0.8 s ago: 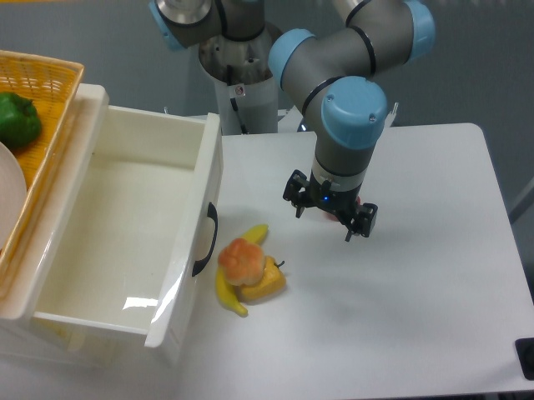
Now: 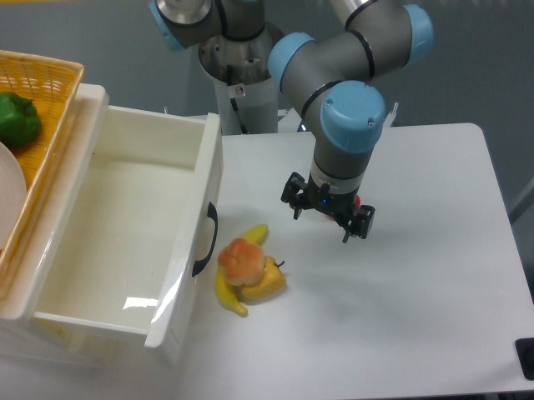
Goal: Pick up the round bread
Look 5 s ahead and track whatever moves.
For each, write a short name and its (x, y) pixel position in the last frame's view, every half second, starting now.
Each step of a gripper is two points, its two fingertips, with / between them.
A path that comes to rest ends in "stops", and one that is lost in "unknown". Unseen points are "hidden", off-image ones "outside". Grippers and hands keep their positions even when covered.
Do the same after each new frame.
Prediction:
round bread roll: (242, 262) (242, 262) (242, 262) (242, 262) (242, 262) (242, 263) (241, 264) (241, 265) (242, 266) (246, 267) (259, 260)
gripper: (345, 238)/(299, 216) (336, 240)/(292, 219) (316, 246)/(273, 227) (303, 257)/(261, 239) (291, 260)/(249, 242) (285, 262)/(243, 246) (281, 264)/(240, 248) (268, 265)/(241, 254) (260, 267)/(247, 262) (260, 268)/(254, 265) (272, 263)/(267, 260)

